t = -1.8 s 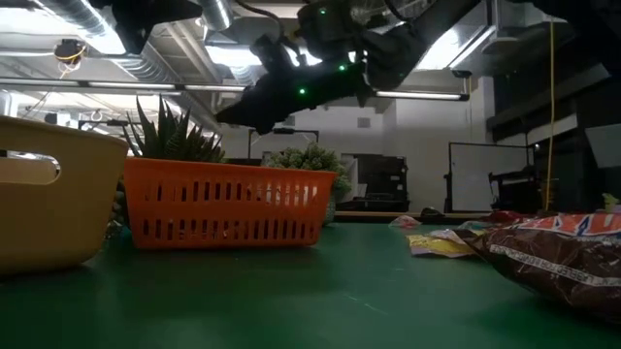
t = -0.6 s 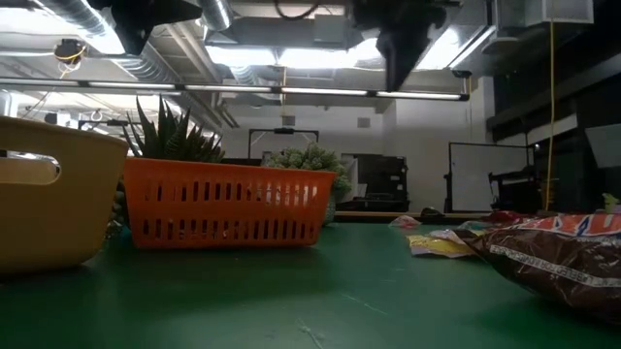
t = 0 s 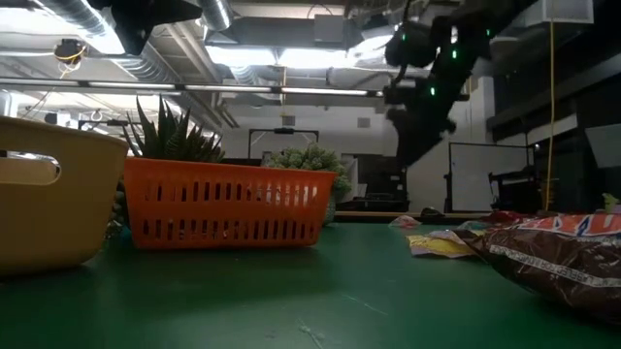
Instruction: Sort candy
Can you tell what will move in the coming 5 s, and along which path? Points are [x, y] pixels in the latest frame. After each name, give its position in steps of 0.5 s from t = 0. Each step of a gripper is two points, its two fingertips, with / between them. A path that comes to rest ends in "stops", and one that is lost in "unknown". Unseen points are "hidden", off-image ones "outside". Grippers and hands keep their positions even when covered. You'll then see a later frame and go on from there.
small pink candy packet: [405, 222] [405, 222] [405, 222] [405, 222] [405, 223] [405, 224] [393, 204] [372, 153] [349, 103] [328, 67] [316, 49]
robot's left gripper: [201, 9]/outside [201, 9]/outside [201, 9]/outside [201, 9]/outside [201, 9]/outside [201, 9]/outside [202, 3]/outside [231, 18]/[229, 2] [277, 51]/[279, 44] [288, 45]/[289, 37] [295, 39]/[295, 31]
robot's right gripper: [397, 157]/[407, 156] [394, 198]/[407, 195] [400, 209]/[413, 205] [399, 209]/[414, 207] [401, 222]/[416, 218] [404, 223]/[415, 221] [396, 212]/[400, 212] [371, 133]/[373, 139] [342, 72]/[341, 82] [318, 38]/[316, 48] [315, 32]/[313, 43]

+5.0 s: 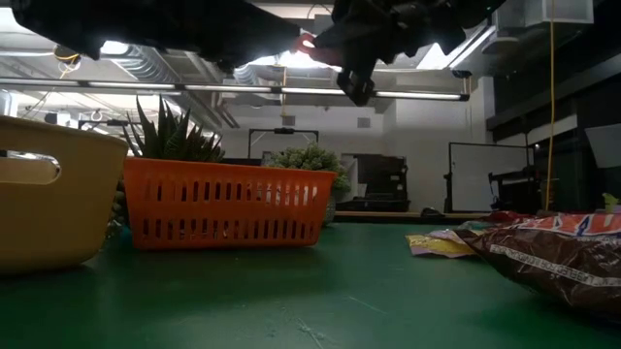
robot's left gripper: [295, 39]/[295, 31] [296, 37]/[296, 30] [296, 34]/[296, 34] [290, 12]/[290, 12] outside outside outside outside/[8, 57] [219, 49]/[225, 17] [265, 54]/[269, 35] [273, 59]/[276, 42]
robot's right gripper: [315, 32]/[313, 43] [313, 30]/[311, 40] [314, 30]/[311, 41] outside/[324, 30] outside/[373, 42] [425, 65]/[410, 102] [495, 90]/[465, 123] [537, 99]/[498, 132] [520, 154]/[492, 162] [509, 173]/[493, 170] [503, 205]/[489, 194]

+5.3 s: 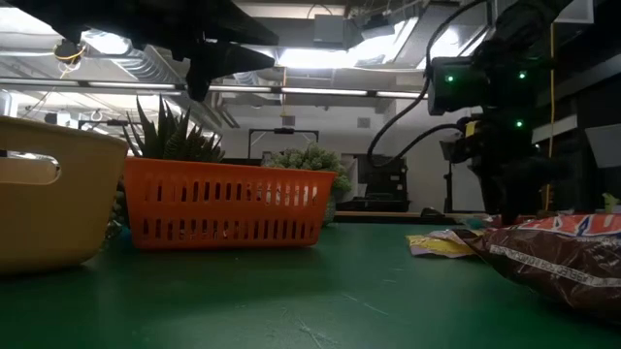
red candy packet: [508, 220] [508, 220] [483, 200] [413, 138] [350, 76] [322, 39] [298, 9] [296, 8] [294, 8] [260, 11] hidden
robot's left gripper: [273, 59]/[276, 42] [273, 60]/[276, 42] [273, 59]/[276, 42] [275, 51]/[274, 43] [283, 37]/[282, 31] [284, 19]/[279, 11] [286, 2]/outside outside outside outside outside
robot's right gripper: [505, 217]/[490, 206] [502, 216]/[499, 214] [495, 200]/[495, 200] [391, 117]/[391, 117] [343, 44]/[343, 44] [317, 6]/[317, 6] outside outside outside outside/[316, 17] [404, 69]/[382, 96]

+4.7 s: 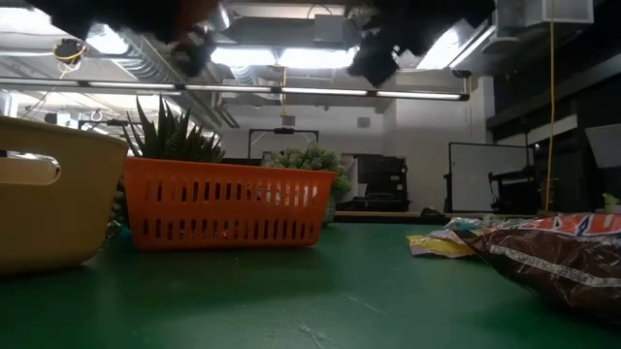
teal candy packet: [466, 225] [466, 225] [466, 225] [466, 225] [467, 225] [468, 226] [474, 226] [479, 224] [466, 215] [388, 114] hidden
robot's left gripper: outside outside outside outside [30, 112]/[36, 86] [46, 114]/[50, 88] [47, 114]/[51, 89] [80, 112]/[84, 88] [135, 83]/[135, 58] [146, 79]/[145, 53] [154, 85]/[151, 62]
robot's right gripper: [369, 30]/[348, 58] [404, 69]/[382, 96] [403, 69]/[382, 96] [429, 115]/[411, 131] [456, 172]/[449, 170] [453, 216]/[456, 211] [464, 227]/[465, 222] [463, 226]/[464, 225] [452, 219]/[452, 219] [358, 118]/[358, 120] outside

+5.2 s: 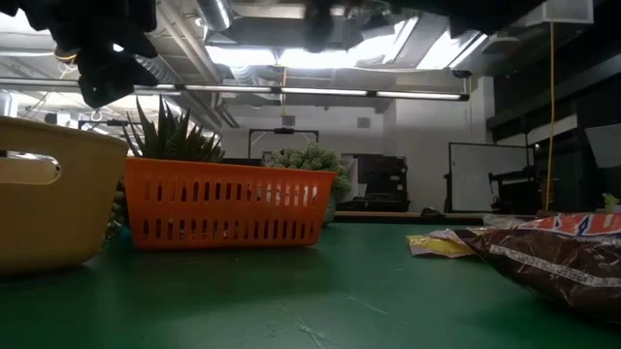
robot's left gripper: [155, 82]/[152, 58] [157, 80]/[154, 55] [157, 80]/[154, 56] [157, 80]/[154, 56] [215, 35]/[208, 12] outside [273, 5]/outside stops
robot's right gripper: outside outside outside outside outside [425, 18]/[408, 34] [509, 155]/[502, 155] [524, 199]/[509, 193] [526, 223]/[510, 215] [533, 236]/[515, 229] [530, 236]/[525, 234]

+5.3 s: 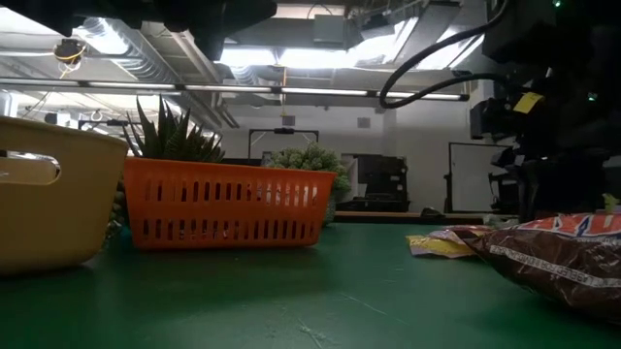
robot's left gripper: [273, 5]/outside [273, 5]/outside [273, 5]/outside outside outside outside outside outside outside outside outside
robot's right gripper: [528, 234]/[527, 233] [474, 171]/[473, 172] outside outside outside outside outside outside outside outside outside/[287, 14]

